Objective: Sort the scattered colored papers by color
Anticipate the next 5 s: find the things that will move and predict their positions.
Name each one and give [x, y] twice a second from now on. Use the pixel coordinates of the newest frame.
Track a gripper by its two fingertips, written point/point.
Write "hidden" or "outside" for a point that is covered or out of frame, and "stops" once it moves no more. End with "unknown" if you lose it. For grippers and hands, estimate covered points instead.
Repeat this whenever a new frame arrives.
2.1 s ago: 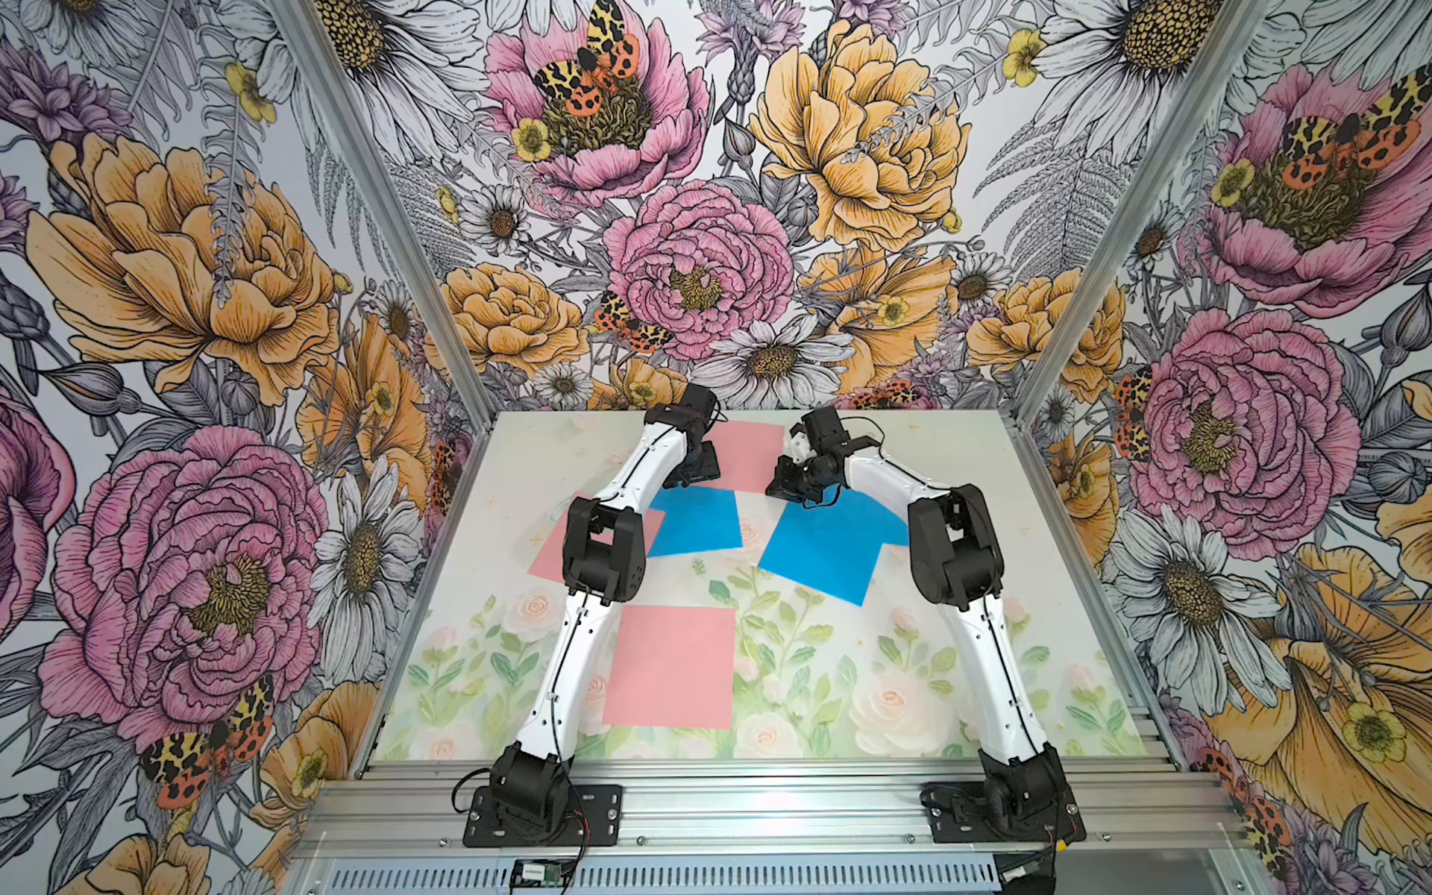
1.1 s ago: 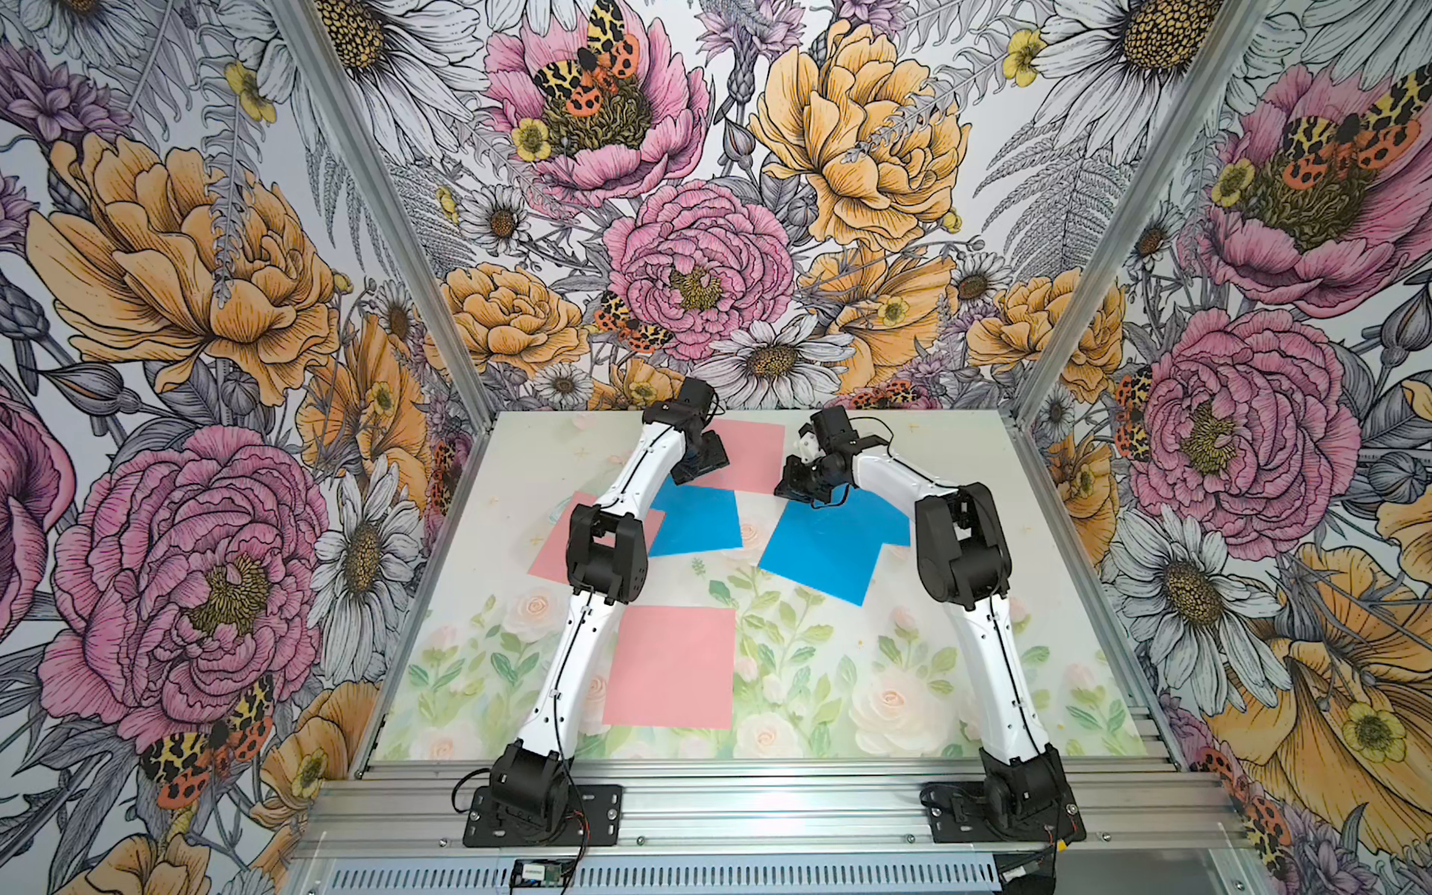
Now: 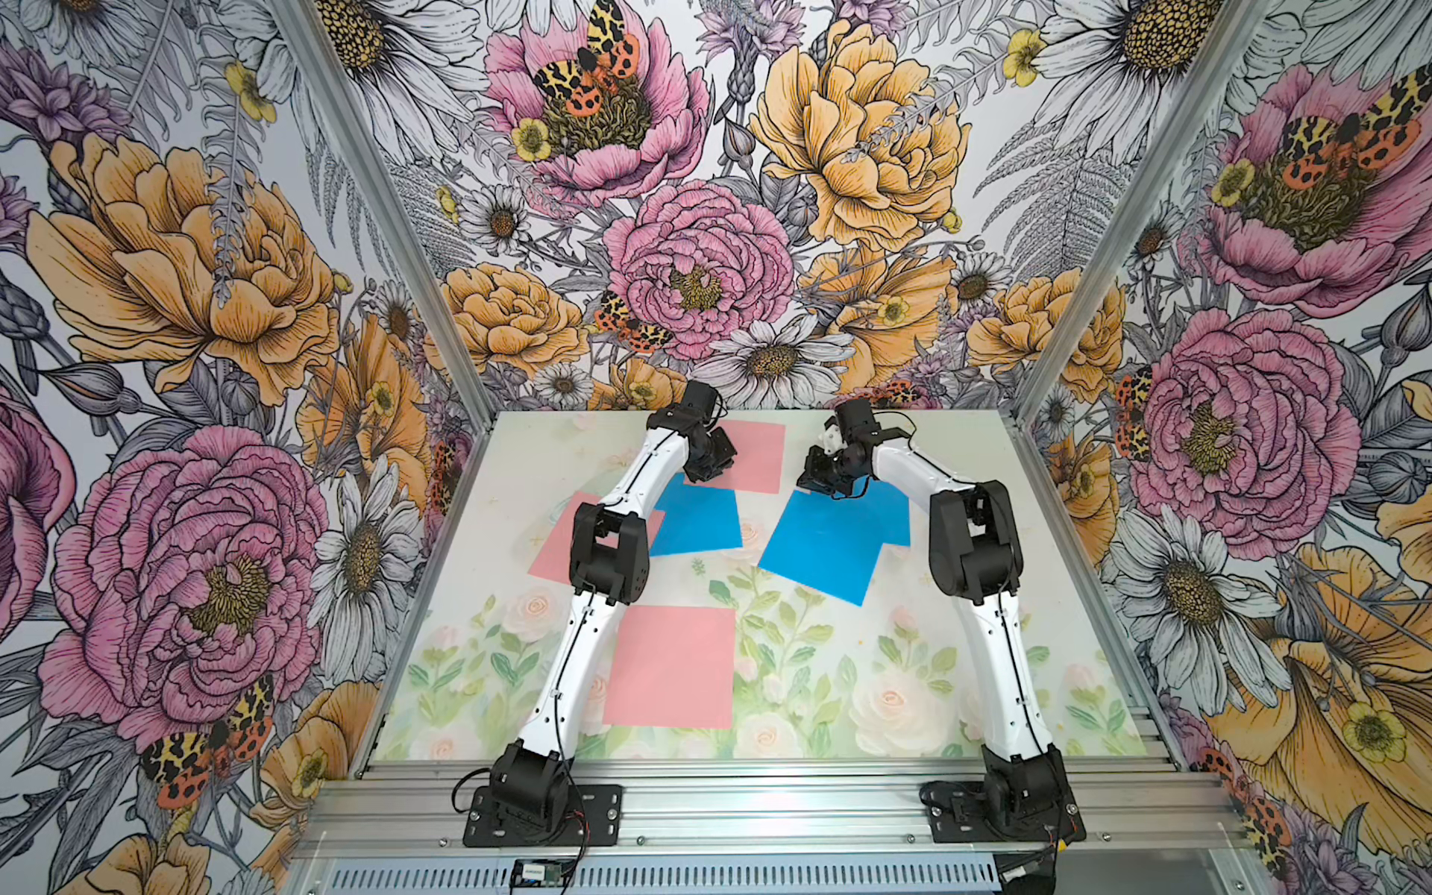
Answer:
left gripper: [691, 483]/[691, 483] [691, 483]/[691, 483] [691, 483]/[691, 483] [691, 483]/[691, 483] [691, 483]/[691, 483] [691, 483]/[691, 483] [691, 484]/[691, 484] [691, 486]/[691, 486] [687, 490]/[687, 490] [667, 480]/[667, 480] [648, 476]/[648, 476]
right gripper: [797, 486]/[797, 486] [783, 481]/[783, 481] [770, 477]/[770, 477] [766, 475]/[766, 475] [763, 473]/[763, 473] [761, 470]/[761, 470] [752, 469]/[758, 474] [741, 468]/[754, 479] [759, 477]/[772, 488] [779, 482]/[793, 492] [793, 485]/[809, 494]

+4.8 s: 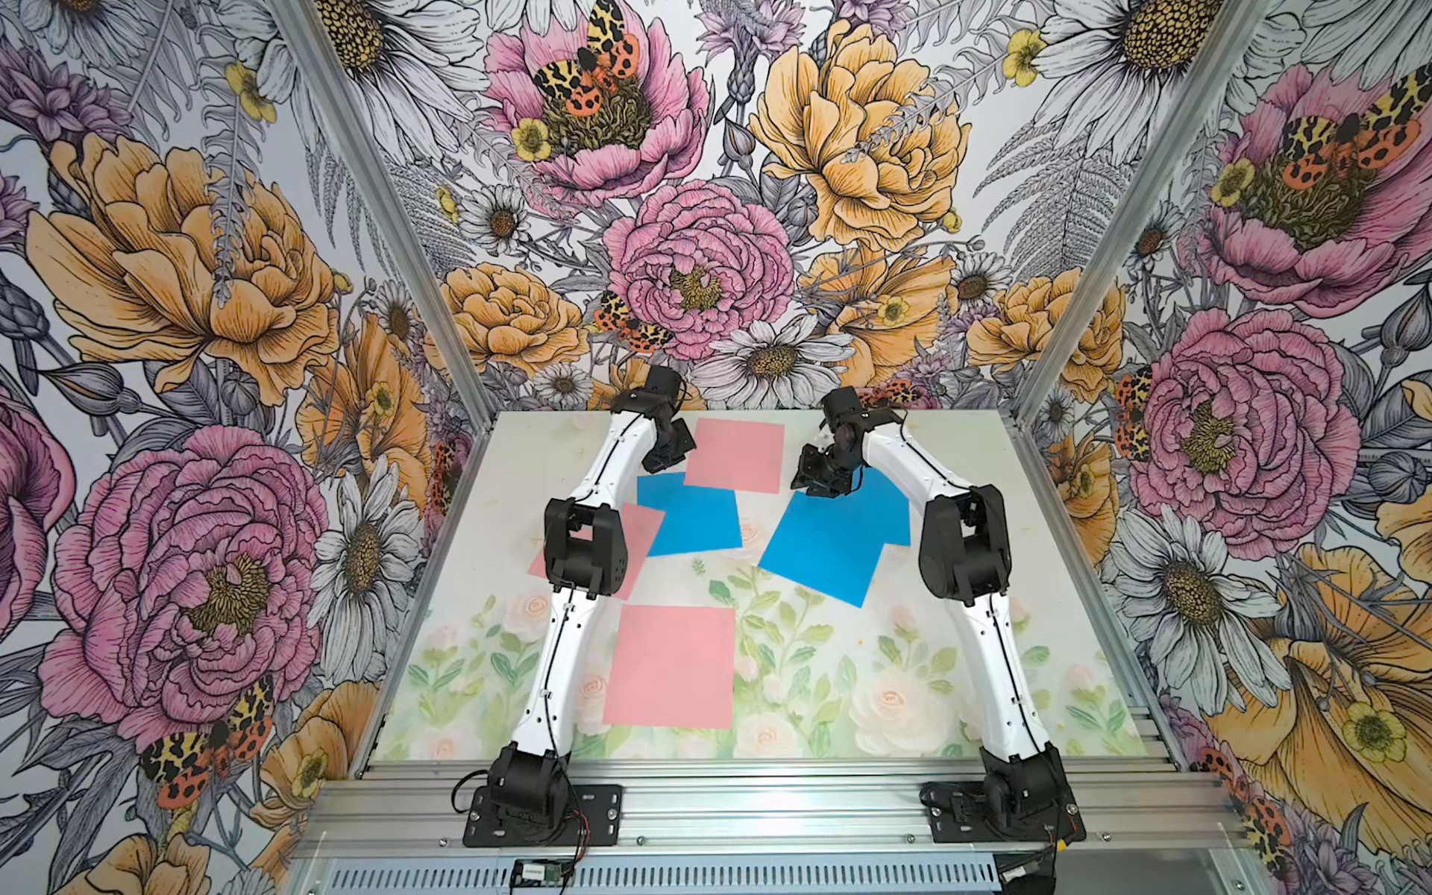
left gripper: [651, 474]/[651, 474] [644, 479]/[644, 479] [660, 486]/[660, 486] [675, 493]/[675, 493] [684, 498]/[684, 498] [668, 493]/[668, 493] [665, 492]/[665, 492] [665, 492]/[665, 492] [672, 489]/[672, 489] stops
right gripper: [792, 486]/[808, 494] [794, 483]/[810, 492] [784, 478]/[799, 487] [774, 472]/[788, 481] stops

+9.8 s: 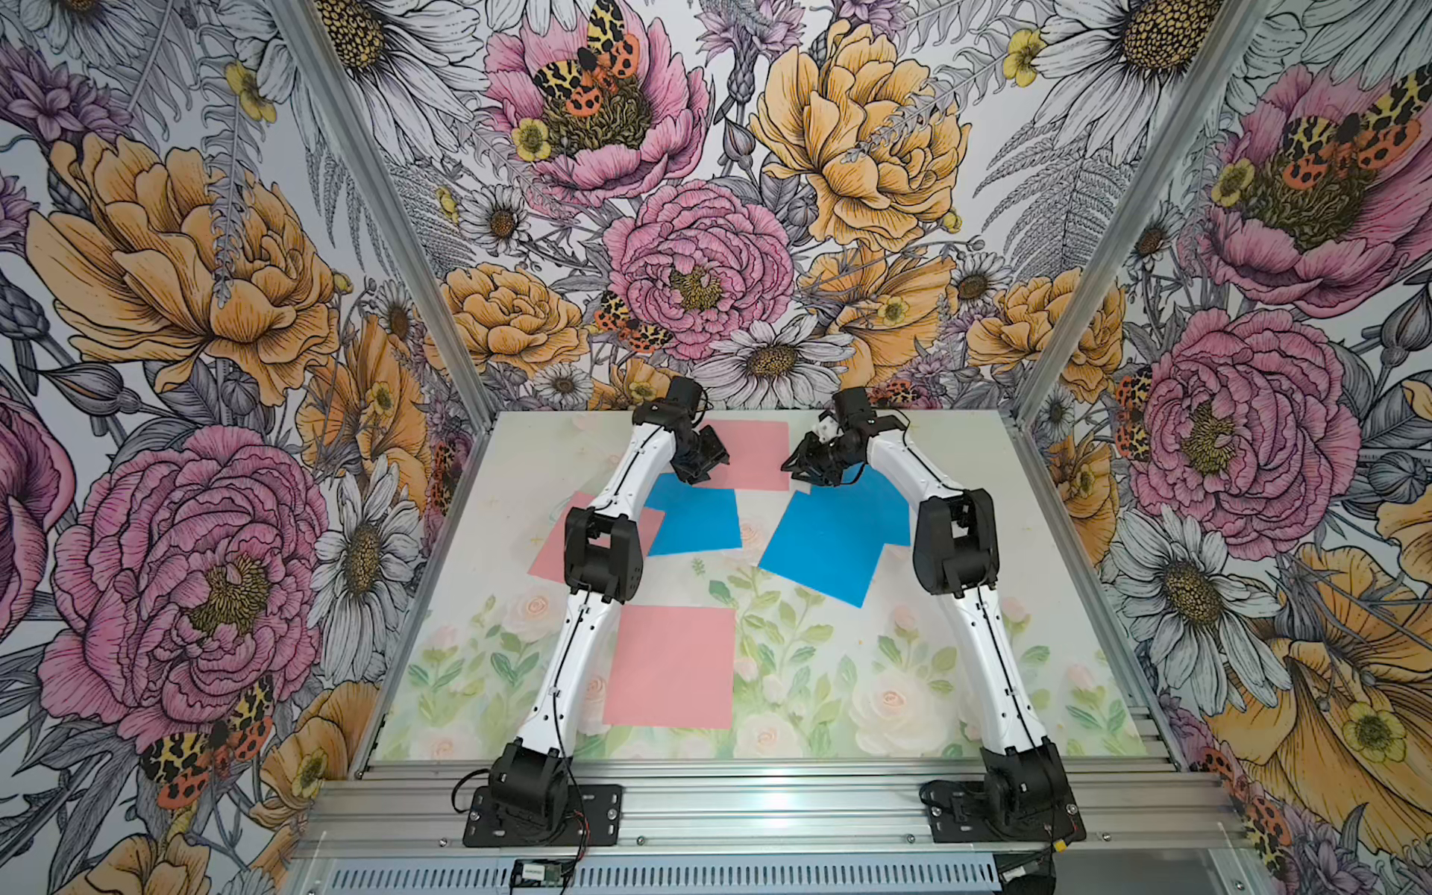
left gripper: [682, 483]/[682, 483] [683, 483]/[683, 483] [684, 483]/[684, 483] [685, 483]/[685, 483] [693, 485]/[693, 485] [686, 488]/[686, 488] [652, 495]/[652, 495] [586, 547]/[586, 547] [514, 594]/[514, 594] [493, 602]/[493, 602] [501, 599]/[510, 594]
right gripper: [781, 468]/[792, 477] [773, 466]/[784, 475] [765, 464]/[776, 473] [756, 462]/[767, 472] [743, 460]/[754, 472] [738, 459]/[748, 472] [738, 465]/[749, 477] [685, 499]/[696, 510] [640, 524]/[649, 534] stops

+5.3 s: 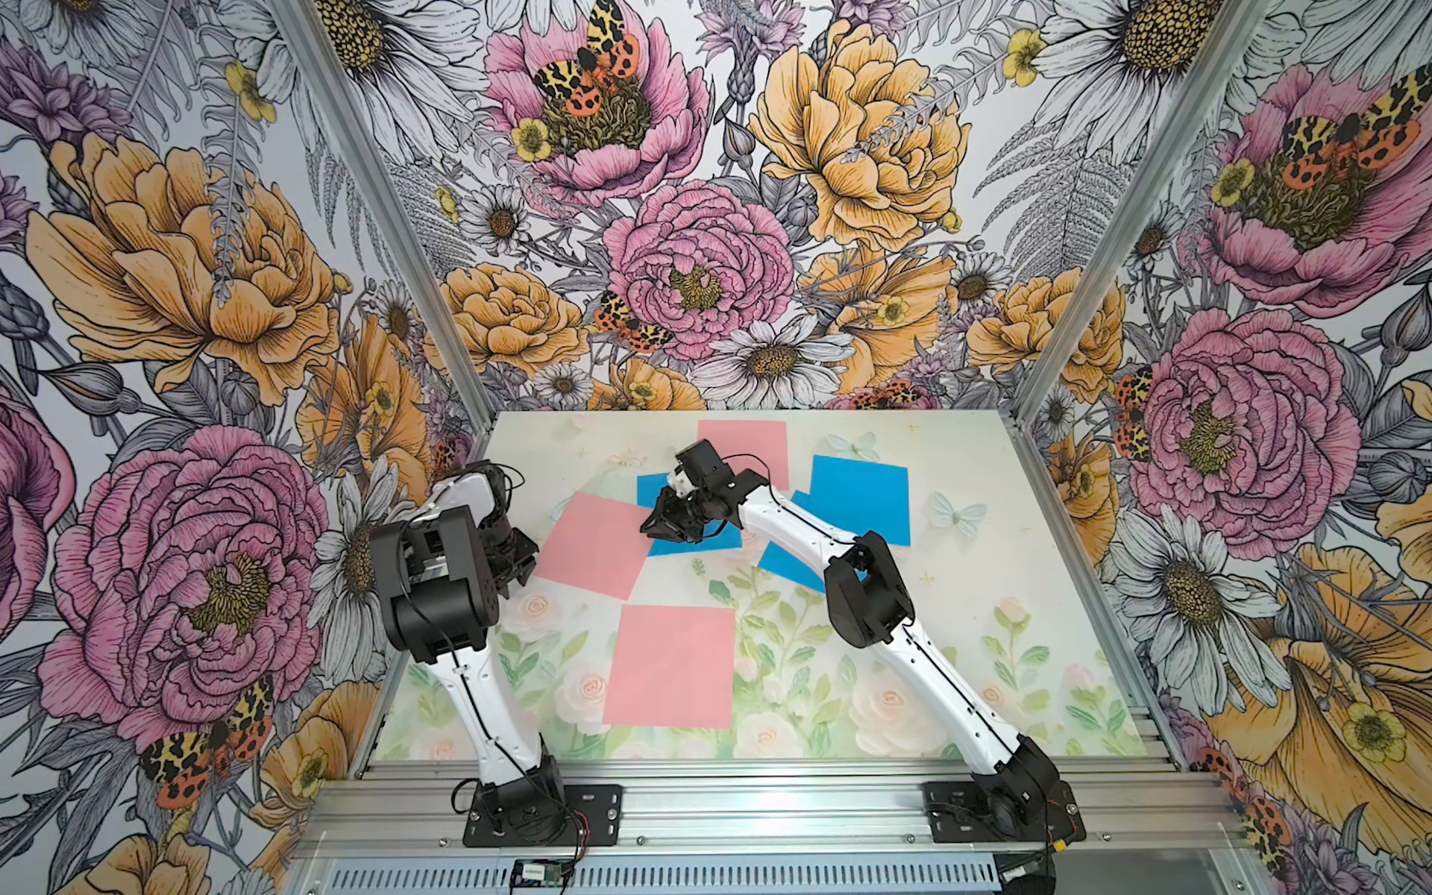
left gripper: [503, 597]/[526, 586] [515, 591]/[539, 577] [521, 584]/[546, 568] [525, 580]/[549, 564] [530, 575]/[556, 557] [539, 570]/[565, 551] [559, 558]/[584, 537] [580, 546]/[603, 523] [570, 550]/[596, 527] [540, 564]/[570, 543] [521, 574]/[555, 553]

